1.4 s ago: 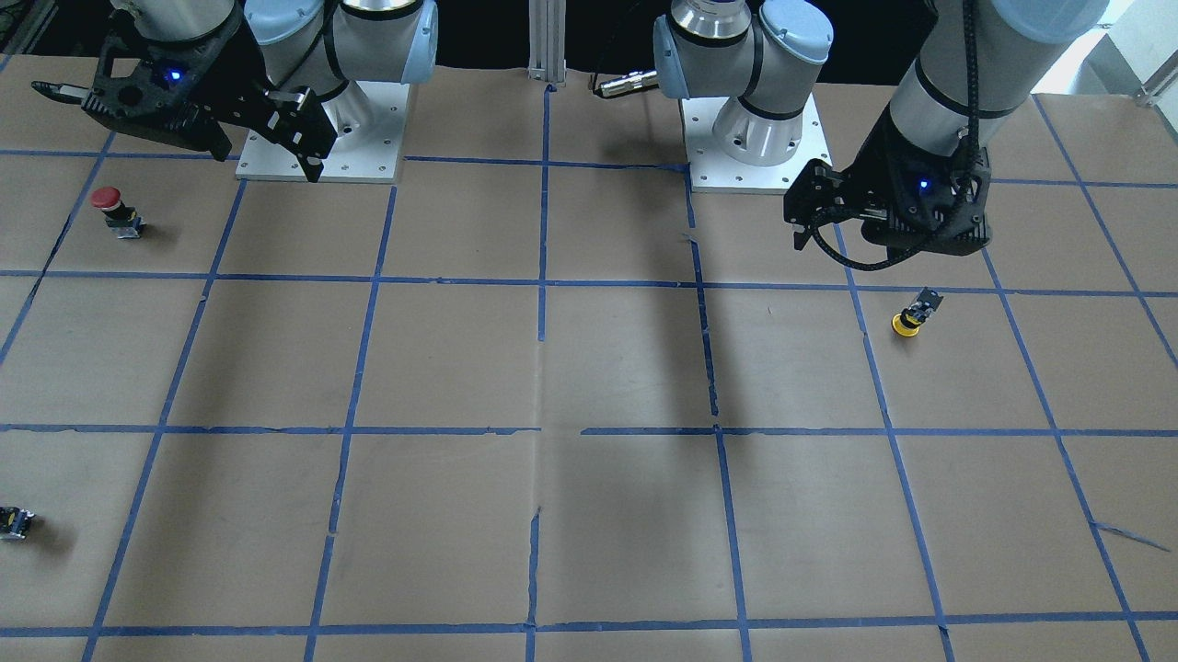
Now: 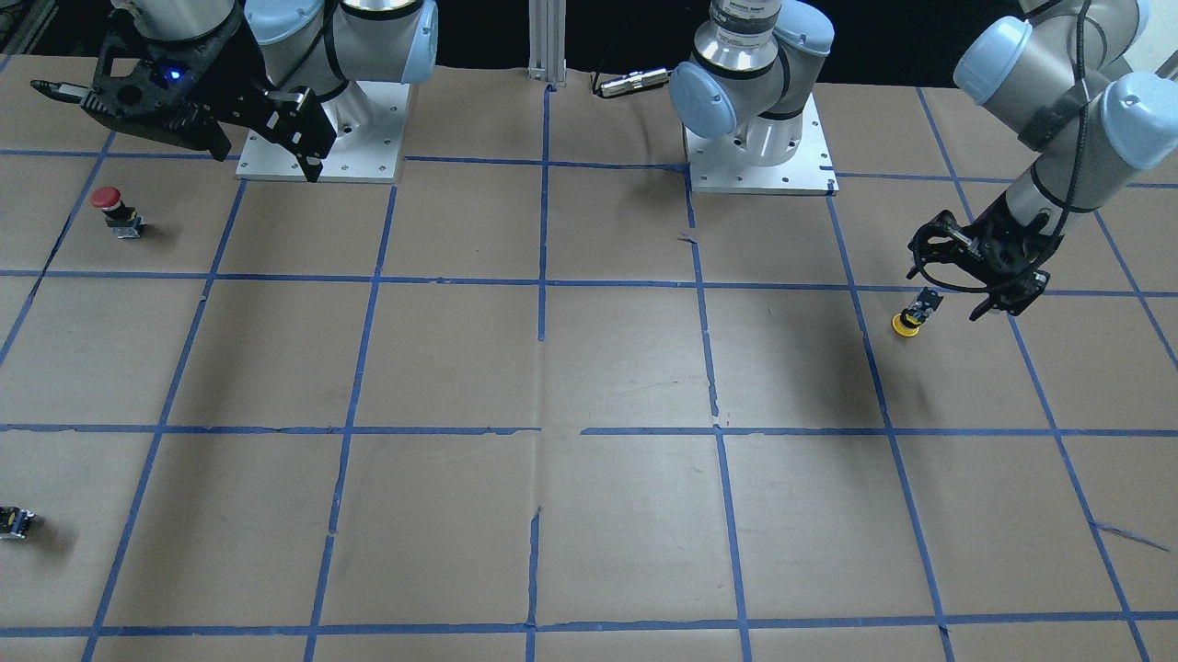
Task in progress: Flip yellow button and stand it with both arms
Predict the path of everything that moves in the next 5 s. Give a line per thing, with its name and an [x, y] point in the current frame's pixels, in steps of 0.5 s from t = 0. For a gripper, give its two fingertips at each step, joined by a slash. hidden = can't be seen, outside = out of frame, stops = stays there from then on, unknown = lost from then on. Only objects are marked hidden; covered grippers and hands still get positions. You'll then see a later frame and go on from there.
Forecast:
yellow push button: [917, 313] [917, 313] [917, 313] [916, 312] [915, 312] [914, 311] [862, 294] [746, 255] [631, 217] [553, 163] [509, 113]
robot's left gripper: [969, 315]/[912, 278] [967, 333]/[916, 294] [940, 323]/[893, 284] [939, 322]/[894, 286] [938, 321]/[897, 290] [928, 315]/[910, 301] [904, 306]/[885, 292] [782, 286]/[766, 268] [644, 235]/[633, 214] [556, 159]/[550, 134] [524, 122]/[520, 95]
robot's right gripper: [313, 175]/[229, 155] [313, 175]/[229, 155] [313, 174]/[229, 155] [313, 169]/[227, 152] [325, 170]/[240, 155] [342, 169]/[261, 157] [344, 157]/[263, 145] [341, 155]/[262, 139] [345, 160]/[295, 130] [367, 143]/[349, 106] [395, 125]/[400, 72]

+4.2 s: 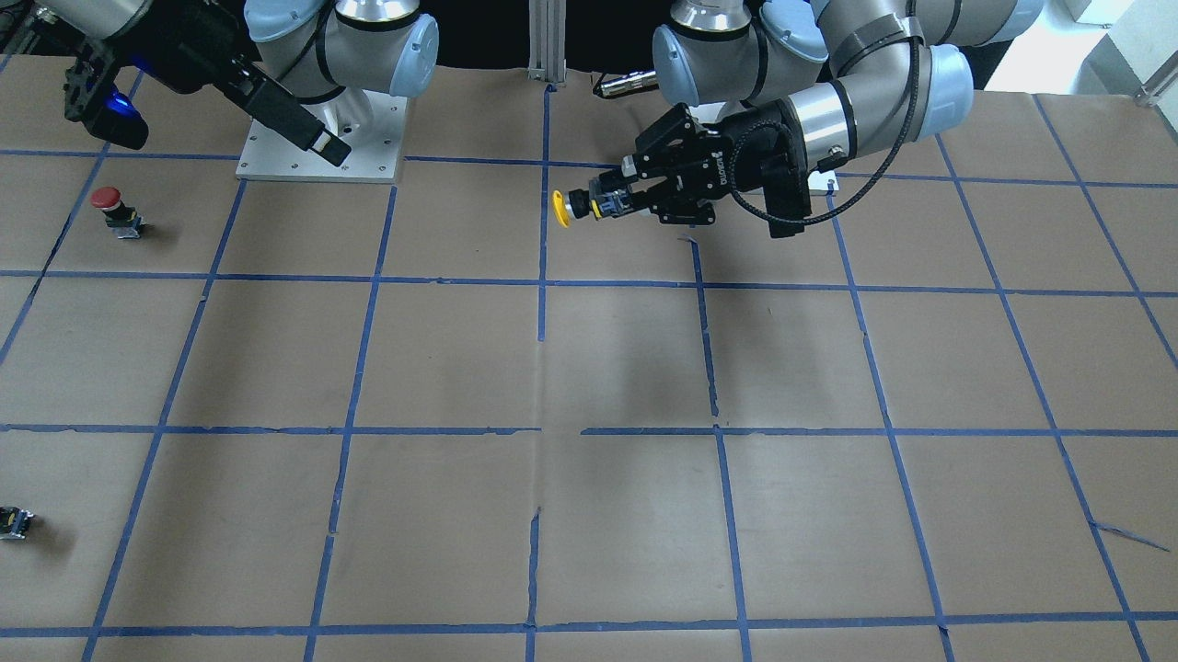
yellow push button: [593, 204] [533, 142] [507, 107] [504, 94] [504, 95] [504, 97] [504, 97] [504, 97] [504, 90] [503, 86] [470, 98]
robot's left gripper: [608, 210]/[599, 187] [539, 139]/[534, 112] [522, 116]/[519, 88] [520, 106]/[518, 78] [520, 112]/[518, 85] [520, 111]/[518, 84] [520, 111]/[518, 84] [520, 112]/[518, 85] [520, 110]/[518, 83] [523, 118]/[520, 78] [539, 132]/[535, 62]
robot's right gripper: [345, 156]/[307, 122] [382, 131]/[373, 90] [399, 130]/[408, 70] [419, 142]/[431, 75] [442, 110]/[452, 47] [455, 106]/[465, 43] [468, 112]/[477, 48] [482, 107]/[487, 45] [495, 91]/[498, 62] [494, 90]/[496, 61] [468, 106]/[470, 79]

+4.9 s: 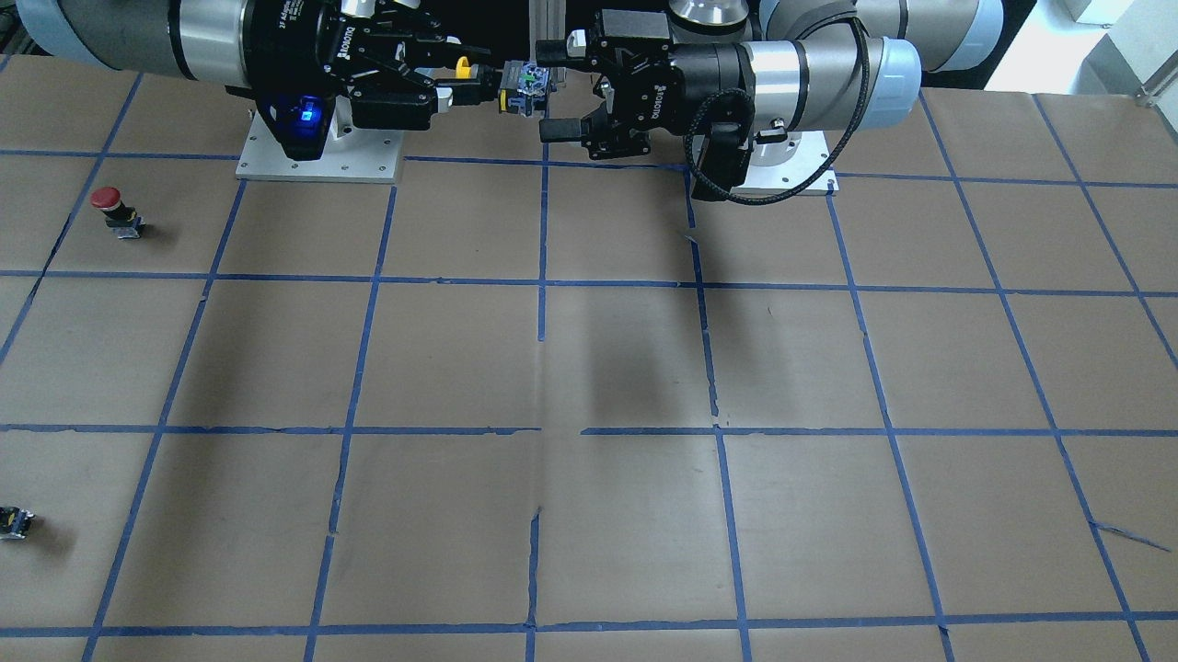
yellow push button: [501, 85] [389, 133] [277, 182] [185, 225] [98, 265] [34, 304] [32, 341] [35, 360] [41, 368] [47, 375] [53, 374]
robot's left gripper: [535, 129]/[531, 61] [569, 171]/[556, 108] [642, 249]/[602, 212] [755, 286]/[694, 280] [855, 234]/[774, 237] [855, 242]/[761, 237] [888, 233]/[794, 230] [872, 210]/[783, 209] [863, 212]/[774, 211] stops
robot's right gripper: [484, 95]/[487, 67] [394, 137]/[393, 112] [278, 187]/[260, 169] [138, 226]/[108, 213] [63, 269]/[28, 261] [44, 300]/[9, 295] [40, 340]/[4, 337] [46, 355]/[12, 353] [63, 364]/[30, 363] [57, 369]/[23, 368] [65, 366]/[32, 364]

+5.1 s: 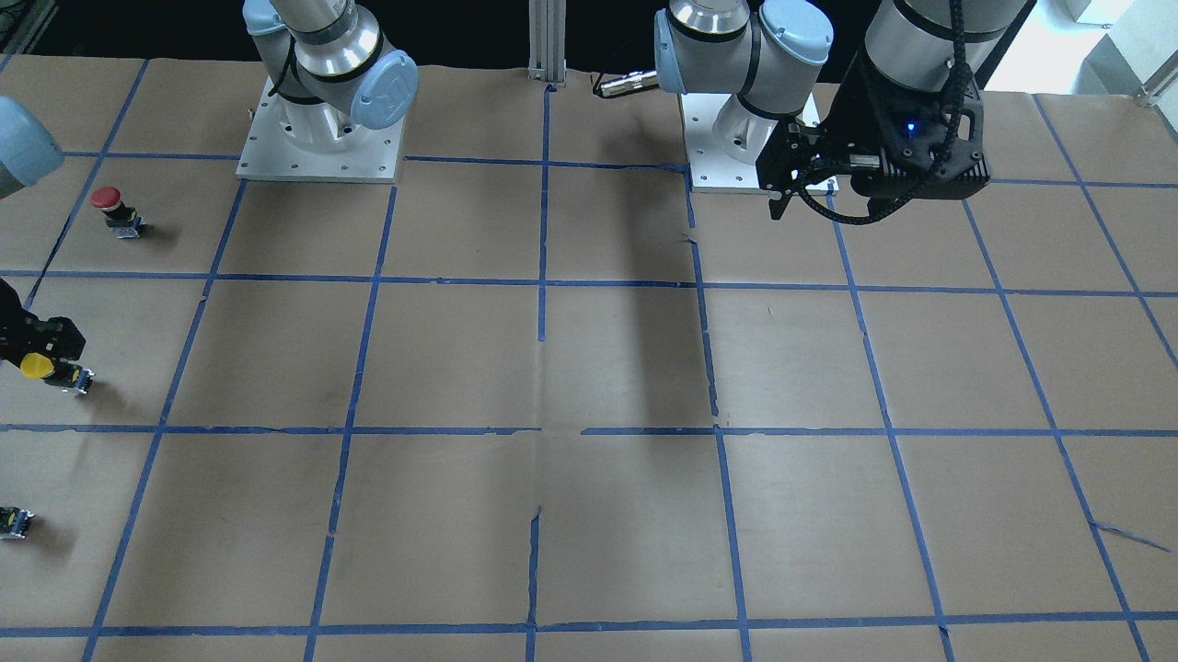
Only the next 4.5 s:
robot's right gripper: [65, 365]/[32, 364] [72, 365]/[19, 362] [68, 359]/[3, 355] [53, 307]/outside [143, 248]/[59, 235] [272, 175]/[185, 166] [308, 156]/[219, 150] [321, 161]/[235, 156] [319, 162]/[232, 157] [311, 163]/[224, 155]

